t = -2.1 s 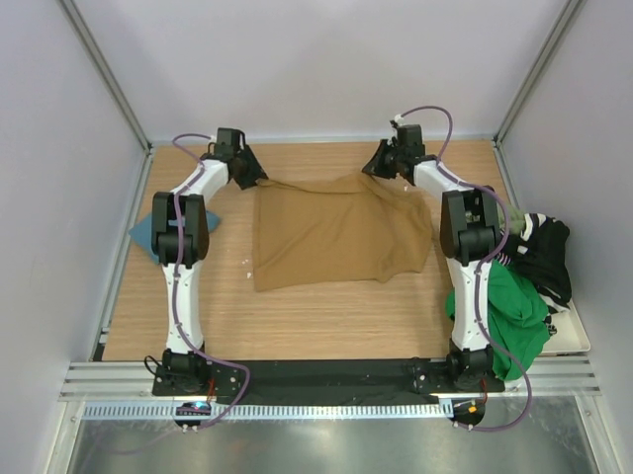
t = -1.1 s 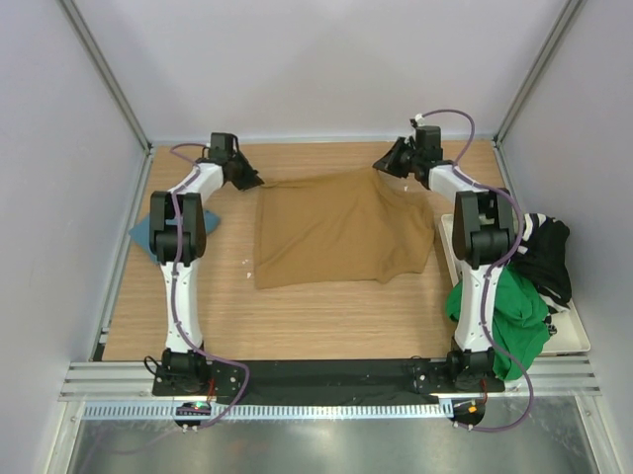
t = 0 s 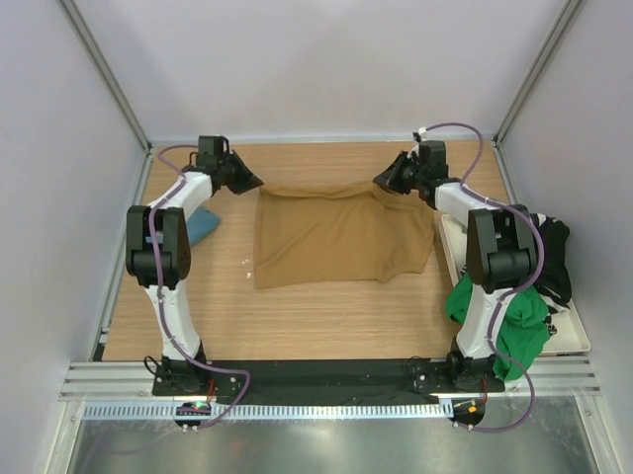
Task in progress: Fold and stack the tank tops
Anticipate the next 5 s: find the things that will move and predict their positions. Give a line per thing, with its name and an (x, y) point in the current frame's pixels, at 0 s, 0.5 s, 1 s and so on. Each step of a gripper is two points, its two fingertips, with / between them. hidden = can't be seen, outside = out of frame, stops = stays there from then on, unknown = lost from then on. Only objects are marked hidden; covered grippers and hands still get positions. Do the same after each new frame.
robot's left gripper: (262, 183)/(263, 183) (262, 201)/(262, 200) (260, 207)/(260, 206) (261, 226)/(261, 226) (247, 234)/(261, 223) (257, 223)/(270, 213) (252, 216)/(252, 216) (249, 217)/(249, 217) (242, 215)/(243, 215) (242, 215)/(243, 214) (226, 224)/(244, 209)
robot's right gripper: (375, 181)/(375, 181) (377, 200)/(377, 200) (383, 213)/(383, 213) (385, 231)/(386, 232) (385, 225)/(397, 233) (394, 225)/(407, 233) (404, 194)/(423, 205) (396, 191)/(415, 205) (411, 201)/(411, 201) (414, 174)/(432, 186) (389, 213)/(406, 220)

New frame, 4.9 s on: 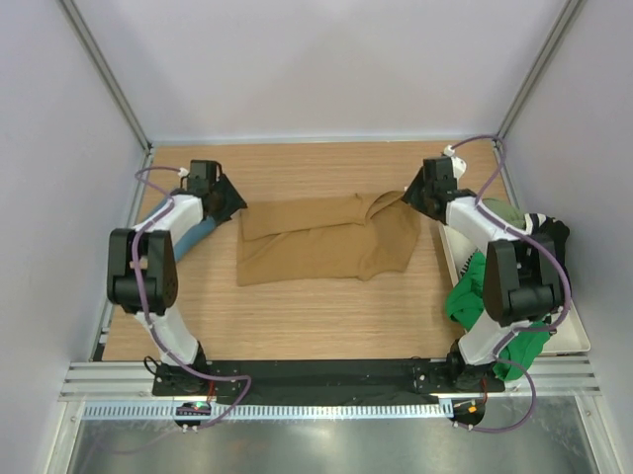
robot's left gripper: (232, 217)/(246, 206) (223, 262)/(247, 243) (223, 286)/(243, 269) (229, 285)/(241, 274) (235, 280)/(245, 270) (240, 284)/(242, 282) (244, 287)/(244, 286) (248, 277)/(248, 277) (241, 259)/(241, 259) (241, 243)/(241, 242) (243, 230)/(243, 230)
robot's right gripper: (405, 199)/(421, 208) (382, 258)/(403, 264) (366, 278)/(382, 280) (354, 281)/(370, 283) (359, 276)/(366, 277) (361, 275)/(362, 275) (366, 279)/(366, 279) (366, 268)/(366, 268) (366, 244)/(366, 244) (366, 232)/(366, 232) (365, 224)/(366, 224)

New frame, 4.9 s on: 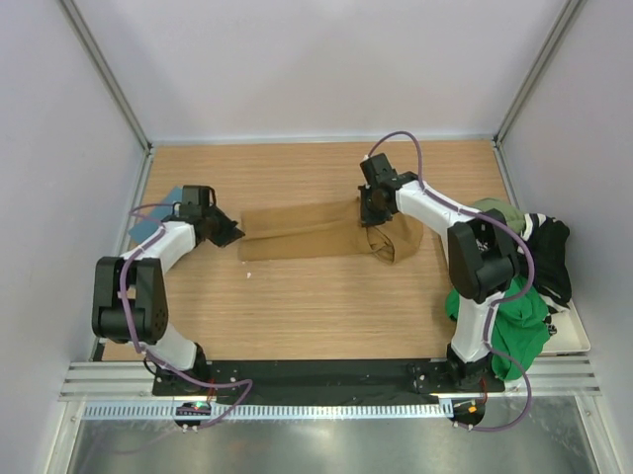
tan tank top: (333, 229) (333, 228) (333, 228) (333, 228) (333, 228) (330, 227) (318, 225) stops
robot's left gripper: (243, 234)/(243, 234) (243, 224)/(244, 224) (227, 225)/(242, 208) (236, 235)/(246, 226) (242, 240)/(252, 233) (247, 234)/(249, 233) (232, 231)/(232, 230) stops
robot's right gripper: (365, 225)/(366, 225) (364, 219)/(367, 219) (365, 220)/(381, 221) (378, 231)/(395, 233) (386, 246)/(407, 253) (387, 257)/(409, 267) (404, 240)/(414, 244) (412, 222)/(429, 228) (419, 229)/(419, 229) (420, 242)/(425, 245) (414, 219)/(436, 232)

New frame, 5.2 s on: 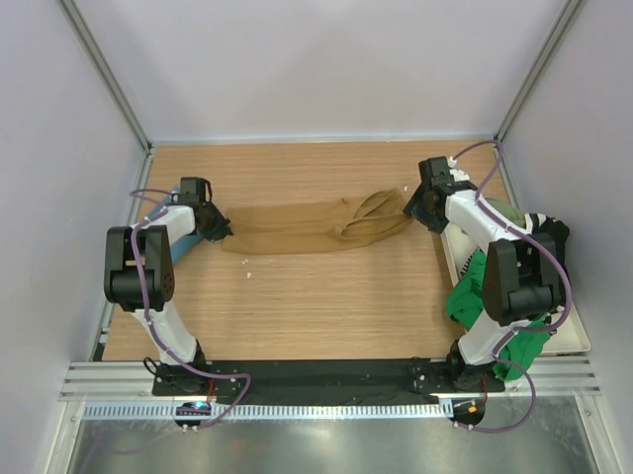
tan tank top: (318, 225) (318, 225) (318, 225) (318, 225) (318, 226) (320, 225) (322, 229) (322, 234) (329, 243) (329, 252) (326, 252)
robot's left gripper: (231, 234)/(231, 234) (230, 235)/(231, 234) (233, 235)/(233, 235) (234, 235)/(234, 235) (233, 235)/(234, 235) (234, 236)/(234, 235) (234, 249)/(235, 248) (240, 266)/(241, 266) (279, 301)/(279, 301) (297, 329)/(321, 315) (262, 307)/(282, 295)
robot's right gripper: (411, 217)/(430, 228) (399, 225)/(415, 233) (347, 226)/(364, 231) (340, 225)/(348, 228) (344, 217)/(344, 217) (349, 213)/(353, 217) (358, 199)/(377, 208) (395, 242)/(399, 244) (384, 215)/(387, 217) (365, 183)/(374, 190) (358, 202)/(370, 212)

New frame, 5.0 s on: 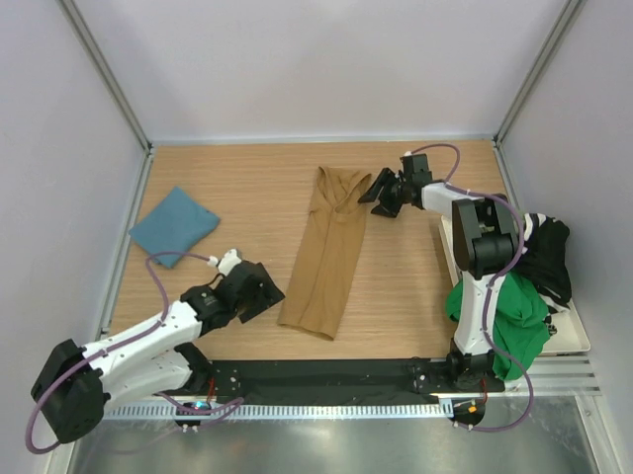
tan tank top: (326, 252) (325, 249) (327, 231) (327, 231) (327, 231) (328, 232) (329, 234) (330, 235) (330, 234) (329, 229) (329, 214)
robot's left gripper: (263, 309)/(283, 296) (270, 297)/(290, 290) (276, 298)/(295, 291) (282, 299)/(299, 294) (285, 298)/(302, 293) (292, 302)/(308, 297) (303, 305)/(310, 303) (299, 309)/(308, 306) (300, 310)/(300, 310) (306, 290)/(307, 290) (301, 238)/(301, 238)
robot's right gripper: (359, 202)/(371, 212) (352, 197)/(353, 198) (346, 186)/(357, 195) (346, 259)/(360, 263) (352, 302)/(368, 304) (348, 293)/(364, 296) (355, 300)/(356, 300) (359, 306)/(360, 306) (359, 306)/(360, 306) (350, 285)/(351, 285) (352, 237)/(353, 237)

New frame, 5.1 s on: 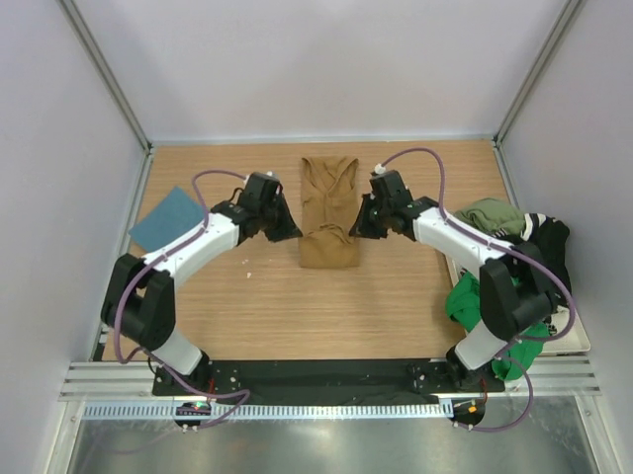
tan tank top: (329, 212) (329, 208) (331, 207) (332, 203) (332, 203) (332, 203) (332, 205) (331, 217) (326, 240) (321, 248) (320, 251)
robot's left gripper: (301, 234)/(301, 234) (304, 217)/(304, 217) (304, 214)/(304, 213) (309, 200)/(309, 200) (288, 214)/(306, 207) (296, 245)/(312, 240) (308, 248)/(317, 245) (306, 261)/(306, 261) (298, 292)/(299, 292) (291, 299)/(298, 298) (296, 305)/(299, 305)
robot's right gripper: (351, 234)/(352, 234) (353, 217)/(354, 217) (358, 215)/(359, 215) (356, 202)/(361, 204) (360, 202)/(379, 209) (359, 233)/(374, 238) (359, 243)/(364, 244) (364, 255)/(365, 255) (356, 292)/(371, 293) (351, 301)/(365, 301) (350, 302)/(351, 302)

